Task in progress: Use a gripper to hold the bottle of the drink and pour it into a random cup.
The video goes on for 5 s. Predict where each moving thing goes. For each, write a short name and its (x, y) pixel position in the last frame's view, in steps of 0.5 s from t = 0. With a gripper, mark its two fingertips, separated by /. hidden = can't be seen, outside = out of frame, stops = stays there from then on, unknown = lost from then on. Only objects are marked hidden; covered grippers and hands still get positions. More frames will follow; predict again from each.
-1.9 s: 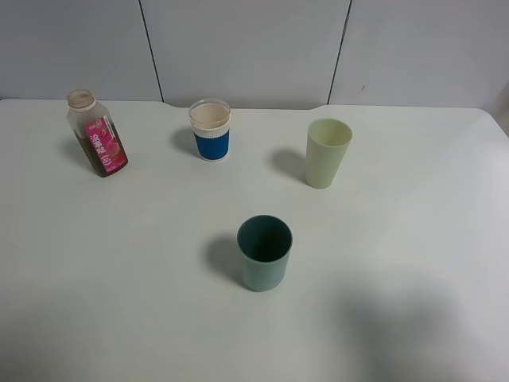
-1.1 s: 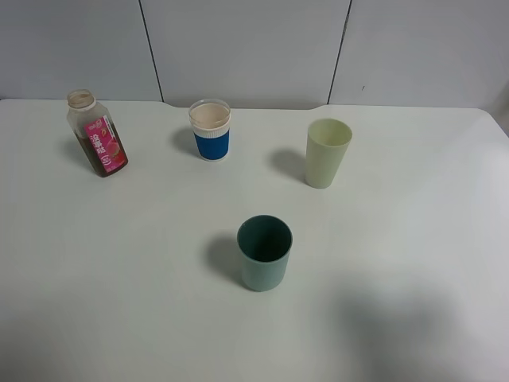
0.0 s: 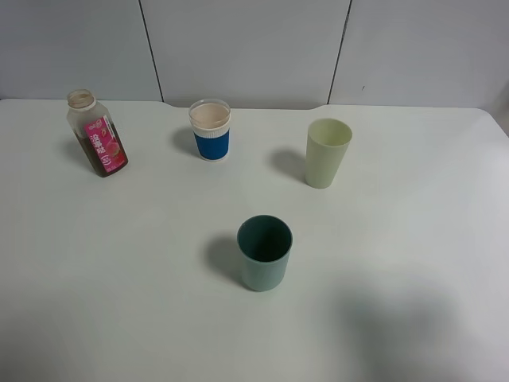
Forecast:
black gripper with white camera mount: outside outside outside outside outside (62, 158)/(27, 148) (84, 157)/(49, 143) (118, 147)/(82, 132) (141, 150)/(105, 132) (135, 150)/(104, 136) (134, 148)/(104, 135)

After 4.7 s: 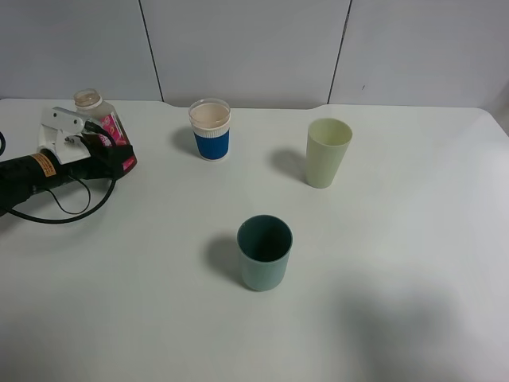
clear drink bottle with pink label: (106, 135) (107, 129) (113, 124) (132, 121) (151, 120) (169, 122) (180, 135) (185, 149) (191, 158) (197, 165) (203, 172)
black gripper with white camera mount: (133, 150)/(103, 137) (135, 147)/(105, 134) (140, 145)/(110, 131) (156, 146)/(128, 130) (172, 150)/(146, 129) (187, 155)/(162, 131) (194, 168)/(171, 140) (193, 181)/(173, 148) (195, 189)/(177, 153) (198, 194)/(182, 157) (200, 199)/(188, 160)

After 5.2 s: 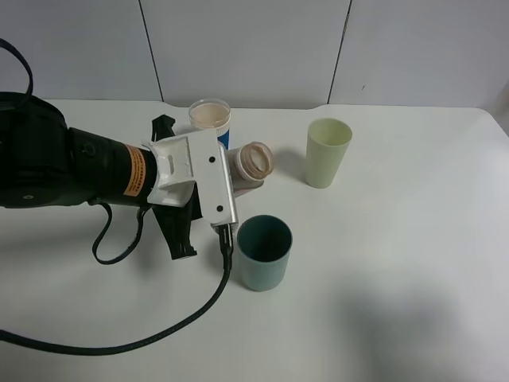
clear drink bottle with pink label: (205, 174) (214, 170) (212, 179) (207, 182) (197, 184) (197, 187) (202, 184) stops
black gripper with white camera mount: (201, 201)/(190, 162) (208, 198)/(200, 156) (203, 201)/(201, 160) (197, 202)/(199, 161) (187, 203)/(191, 162) (187, 205)/(192, 165) (191, 202)/(197, 161) (190, 203)/(199, 163) (187, 202)/(197, 162) (187, 201)/(198, 160) (189, 199)/(200, 159)

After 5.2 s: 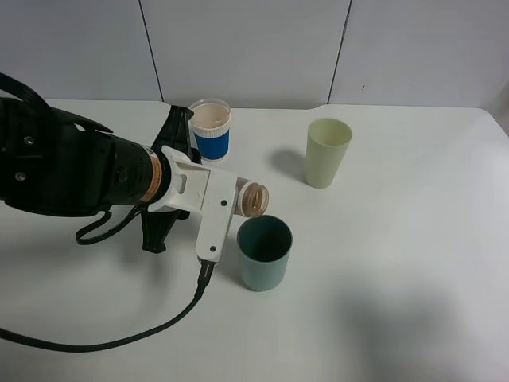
clear drink bottle with pink label: (202, 182) (201, 178) (208, 185) (207, 183) (206, 179) (205, 176) (205, 173) (205, 171) (206, 168) (206, 166) (207, 164)
black gripper with white camera mount: (189, 199)/(201, 158) (189, 194)/(201, 154) (193, 201)/(209, 160) (192, 199)/(209, 158) (191, 195)/(208, 155) (190, 192)/(208, 152) (190, 189)/(208, 149) (190, 187)/(208, 147) (191, 185)/(208, 145) (191, 182)/(209, 143) (192, 181)/(209, 141)

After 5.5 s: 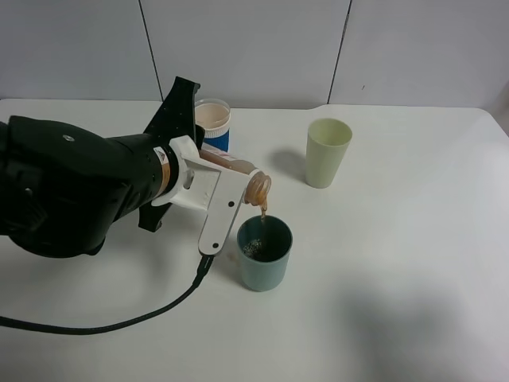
clear drink bottle with pink label: (208, 162) (209, 159) (209, 157) (211, 158) (210, 159) (209, 160) (210, 158) (208, 156) (210, 152) (212, 150) (211, 147)
black gripper with white camera mount: (193, 179)/(210, 138) (194, 177)/(211, 137) (194, 175)/(210, 135) (195, 176)/(213, 136) (194, 176)/(215, 137) (193, 176)/(216, 138) (194, 174)/(217, 137) (193, 172)/(217, 135) (194, 168)/(218, 131) (196, 166)/(222, 131) (195, 163)/(222, 128)

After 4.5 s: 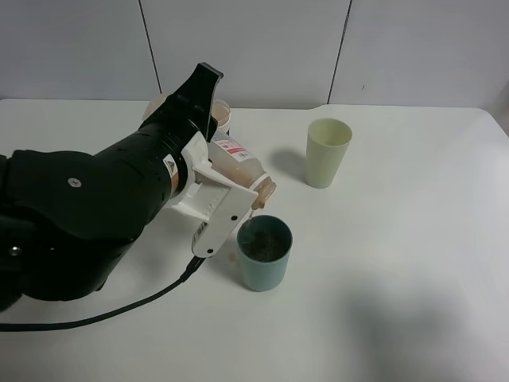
clear drink bottle with pink label: (212, 150) (211, 147) (210, 142) (209, 136) (206, 154) (189, 131) (172, 107) (152, 90) (119, 101) (86, 112) (99, 156)
black gripper with white camera mount: (196, 166)/(222, 131) (195, 163)/(222, 128) (193, 159)/(222, 124) (192, 153)/(221, 118) (193, 174)/(209, 132) (185, 156)/(185, 120) (176, 137)/(160, 107) (165, 124)/(136, 99) (142, 129)/(109, 111) (118, 134)/(83, 123) (126, 175)/(95, 161)

